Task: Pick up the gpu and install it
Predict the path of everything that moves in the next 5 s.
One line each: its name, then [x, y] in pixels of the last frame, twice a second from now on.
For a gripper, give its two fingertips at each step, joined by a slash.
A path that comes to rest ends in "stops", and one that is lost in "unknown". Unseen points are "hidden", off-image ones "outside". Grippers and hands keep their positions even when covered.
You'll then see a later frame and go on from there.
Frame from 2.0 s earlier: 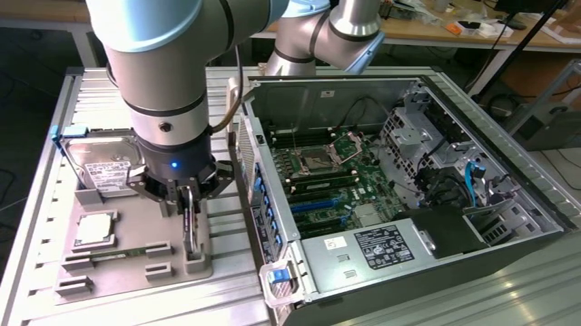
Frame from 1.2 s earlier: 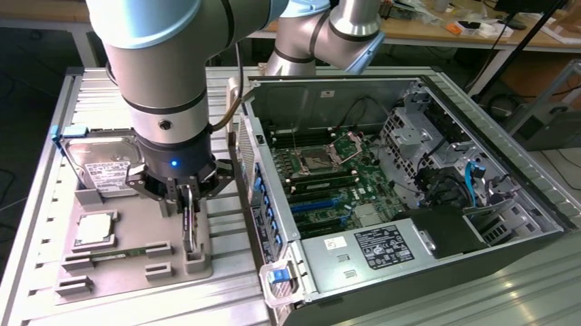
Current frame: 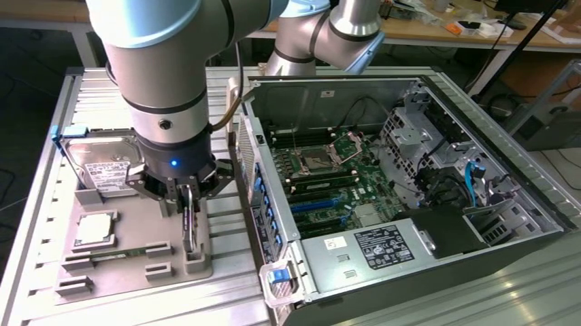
graphics card: [190, 208] [190, 207] [190, 206] [190, 205] [190, 204] [190, 202] [189, 201] stops
black two-finger gripper: [182, 212]/[197, 211] [181, 211]/[197, 210] [181, 209]/[197, 208] [181, 207]/[197, 207] [181, 206]/[197, 205] [181, 205]/[197, 204] [180, 204]/[197, 203] [180, 203]/[197, 202] stops

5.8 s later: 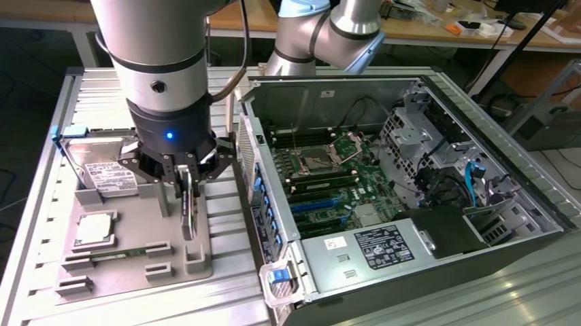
graphics card: [189, 195] [188, 193] [188, 192] [188, 190] [187, 189] [187, 187] [187, 186] [187, 185] [187, 184] [186, 181] [186, 178]
black two-finger gripper: [179, 197]/[196, 196] [178, 195]/[196, 194] [178, 193]/[196, 193] [178, 192]/[196, 191] [177, 191]/[195, 190] [177, 189]/[195, 188] [177, 188]/[195, 187] [176, 186]/[195, 185] [176, 185]/[195, 184] [175, 182]/[194, 181] [175, 179]/[194, 178]

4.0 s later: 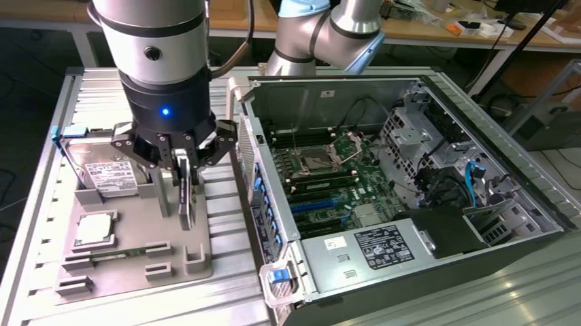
graphics card: [187, 184] [186, 181] [186, 178] [185, 175] [185, 171] [185, 169] [184, 167] stops
black two-finger gripper: [176, 185]/[195, 184] [175, 182]/[194, 181] [175, 179]/[194, 178] [174, 176]/[194, 175] [173, 171]/[193, 170] [173, 169]/[193, 168] [172, 167]/[193, 166] stops

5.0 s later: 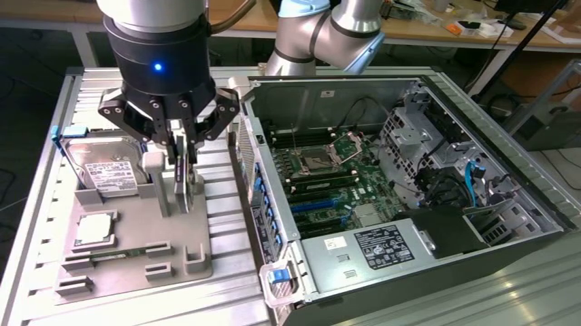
graphics card: [183, 164] [183, 163] [183, 162] [183, 161] [183, 160] [183, 159] [182, 158] [182, 157] [182, 156] stops
black two-finger gripper: [172, 163]/[192, 162] [172, 162]/[192, 161] [172, 161]/[192, 160] [171, 160]/[192, 159] [171, 160]/[192, 159] [171, 159]/[192, 158] [171, 158]/[192, 158] [171, 157]/[192, 156] [170, 156]/[192, 155] [169, 153]/[191, 152] [169, 151]/[190, 150]

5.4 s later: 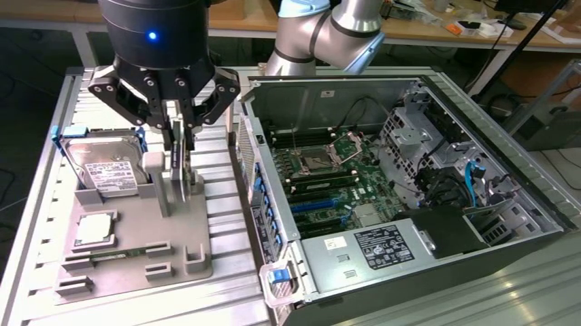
graphics card: [181, 150] [180, 148] [180, 145] [179, 143] [178, 143] [178, 142] stops
black two-finger gripper: [168, 149]/[190, 149] [167, 146]/[189, 145] [166, 144]/[189, 143] [165, 141]/[188, 140] [165, 141]/[188, 140] [165, 140]/[188, 139] stops

